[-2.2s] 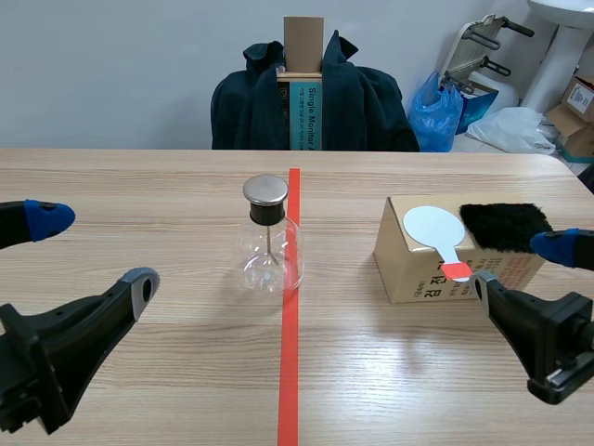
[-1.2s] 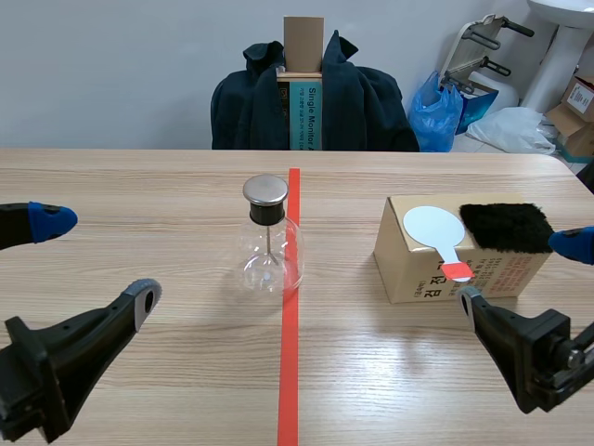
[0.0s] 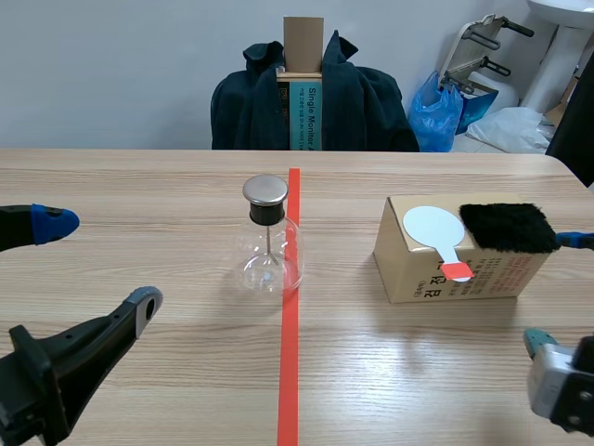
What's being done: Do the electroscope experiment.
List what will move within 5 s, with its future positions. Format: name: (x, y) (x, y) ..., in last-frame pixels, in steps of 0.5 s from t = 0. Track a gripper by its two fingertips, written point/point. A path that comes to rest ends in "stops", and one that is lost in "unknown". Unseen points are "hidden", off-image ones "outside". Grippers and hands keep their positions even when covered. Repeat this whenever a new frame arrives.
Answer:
robot's left gripper: (64, 227)/(139, 289) (64, 227)/(139, 289) (64, 227)/(139, 289) (64, 227)/(139, 289) (64, 227)/(139, 289) (64, 228)/(139, 289) (64, 227)/(139, 289) (64, 227)/(139, 289) (87, 254)/(104, 266) (156, 264)/(156, 264) (221, 269)/(221, 269)
robot's right gripper: (526, 328)/(559, 239) (466, 288)/(493, 212) (441, 304)/(461, 230) (445, 286)/(454, 246) (449, 259)/(450, 258) (582, 26)/(584, 24) outside outside outside outside outside

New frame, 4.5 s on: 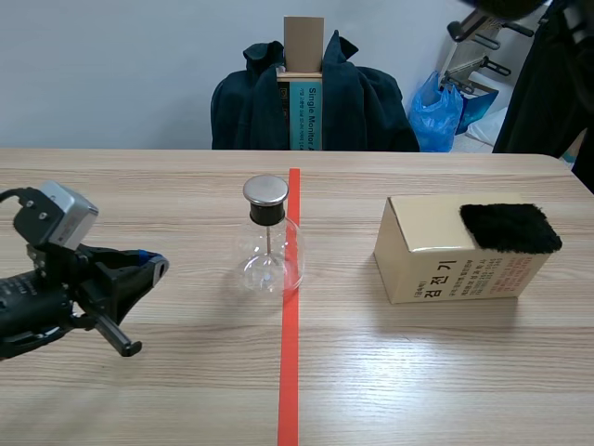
white round paddle with red-taped handle: hidden hidden (366, 79) (326, 140) (298, 163) (283, 174) (296, 171) (335, 155) (332, 156) (287, 175) (303, 152)
robot's left gripper: (156, 264)/(156, 264) (221, 269)/(221, 269) (215, 269)/(215, 269) stops
robot's right gripper: outside outside (388, 120)/(389, 118) (348, 162)/(349, 160) (326, 183)/(326, 181) (315, 199)/(315, 198) (324, 193)/(324, 191) (366, 171)/(366, 169) (359, 173)/(359, 172) (317, 198)/(317, 197) (318, 197)/(318, 195)

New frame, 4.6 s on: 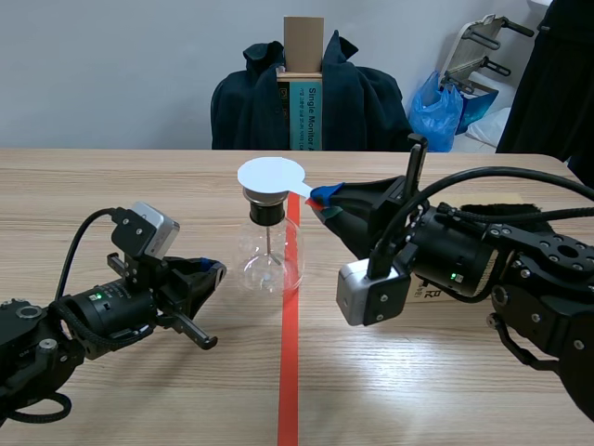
white round paddle with red-taped handle: (278, 179) (310, 145) (342, 112) (386, 22) hidden hidden (573, 145) (547, 188) (522, 230) (508, 232) (522, 232)
robot's left gripper: (215, 269)/(215, 269) (215, 269)/(215, 269) (215, 269)/(215, 269) (215, 267)/(215, 267) (180, 285)/(215, 316) (151, 244)/(224, 331) (155, 250)/(229, 346) (136, 236)/(221, 330) (128, 230)/(215, 320) (129, 231)/(215, 322) (130, 232)/(215, 325)
robot's right gripper: (315, 199)/(315, 198) (325, 191)/(325, 189) (367, 168)/(367, 167) (416, 43)/(417, 41) outside outside outside (545, 234)/(546, 233) (540, 260)/(540, 259) (525, 266)/(525, 265) (535, 268)/(535, 267)

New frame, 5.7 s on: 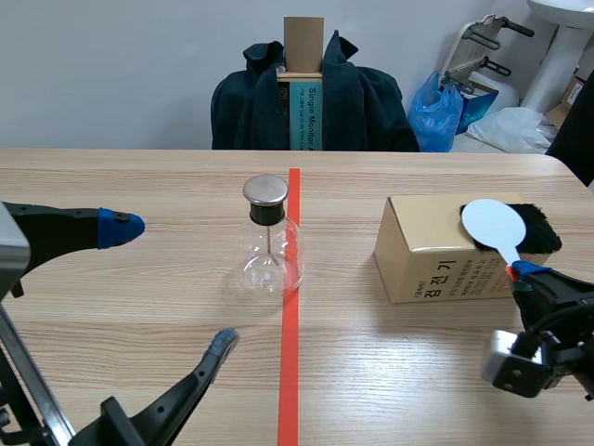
white round paddle with red-taped handle: (497, 233) (543, 233) (549, 231) (521, 231) hidden hidden hidden hidden hidden (334, 38) (324, 145)
robot's left gripper: (130, 235)/(215, 328) (130, 240)/(213, 333) (130, 240)/(213, 333) (130, 240)/(213, 333) (130, 240)/(213, 333) (130, 241)/(213, 333) (132, 242)/(204, 315) (152, 254)/(152, 254) (208, 263)/(208, 263) (223, 258)/(223, 258) (223, 259)/(223, 259)
robot's right gripper: (519, 268)/(519, 266) (550, 265)/(551, 264) (557, 264)/(558, 263) (522, 270)/(522, 269) outside outside outside outside outside (356, 88)/(356, 87) (351, 172)/(351, 171)

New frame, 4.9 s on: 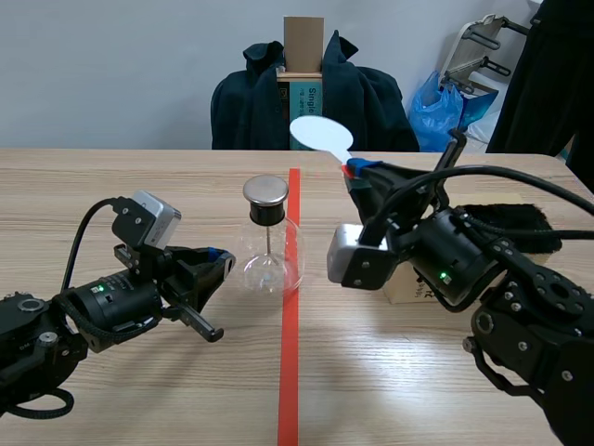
white round paddle with red-taped handle: (326, 140) (316, 162) (299, 180) (291, 183) (314, 175) (336, 169) (319, 174) (286, 186) (298, 179) (358, 163) (355, 164)
robot's right gripper: (350, 167)/(350, 165) (352, 187)/(353, 186) (322, 212)/(322, 210) (314, 213)/(315, 212) (328, 204)/(329, 202) (361, 190)/(361, 189) (339, 199)/(339, 197) (315, 213)/(315, 212) (319, 209)/(319, 208) (373, 185)/(373, 184) (371, 186)/(372, 185)

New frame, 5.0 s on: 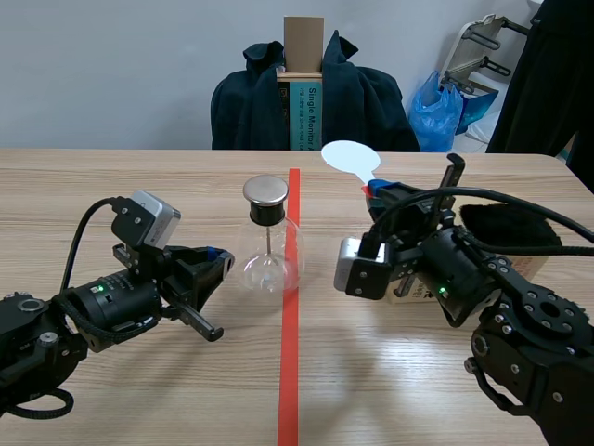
white round paddle with red-taped handle: (355, 164) (283, 183) (278, 186) (278, 185) (278, 185) (278, 185) (281, 184) (287, 182) (293, 179) (285, 185) (297, 179)
robot's right gripper: (371, 186)/(372, 185) (316, 208)/(317, 207) (312, 212)/(312, 211) (312, 212)/(312, 211) (312, 212)/(312, 211) (312, 212)/(312, 211) (316, 209)/(316, 208) (363, 185)/(364, 184) (344, 193)/(344, 192) (312, 214)/(312, 213) (319, 208)/(320, 207)

